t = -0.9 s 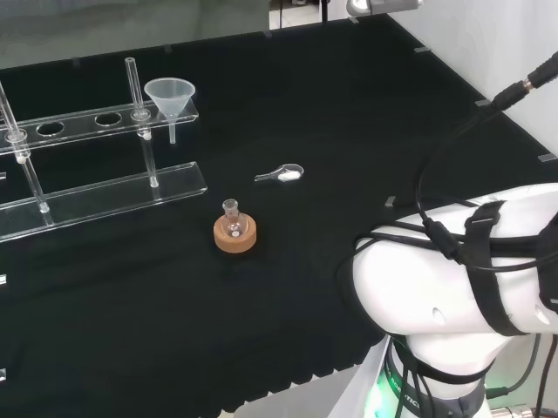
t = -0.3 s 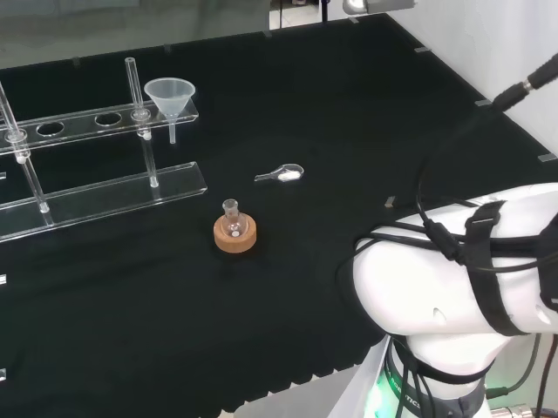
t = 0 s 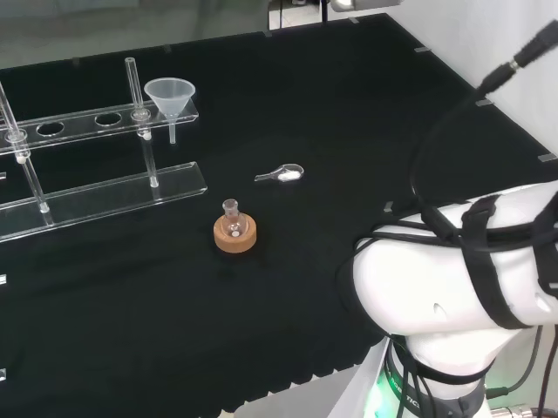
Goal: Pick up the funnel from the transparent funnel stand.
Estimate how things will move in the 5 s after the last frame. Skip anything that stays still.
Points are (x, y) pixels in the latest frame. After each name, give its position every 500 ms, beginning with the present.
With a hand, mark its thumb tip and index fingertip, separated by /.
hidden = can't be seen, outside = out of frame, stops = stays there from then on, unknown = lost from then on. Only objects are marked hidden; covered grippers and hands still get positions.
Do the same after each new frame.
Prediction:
robot hand: outside outside outside (156, 17)/(208, 4) (143, 34)/(196, 15) (127, 52)/(182, 28) (119, 72)/(173, 48) (117, 93)/(167, 66) (125, 102)/(171, 75) (135, 107)/(176, 82) (137, 110)/(176, 84)

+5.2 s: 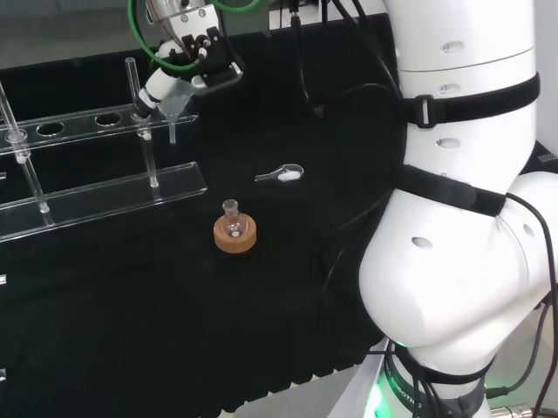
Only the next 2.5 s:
translucent plastic funnel: (170, 101) (170, 101) (170, 102) (172, 103) (172, 98) (170, 83)
robot hand: (138, 111)/(176, 84) (140, 111)/(177, 85) (144, 111)/(180, 87) (158, 112)/(181, 87) (160, 109)/(180, 83) (154, 96)/(178, 70)

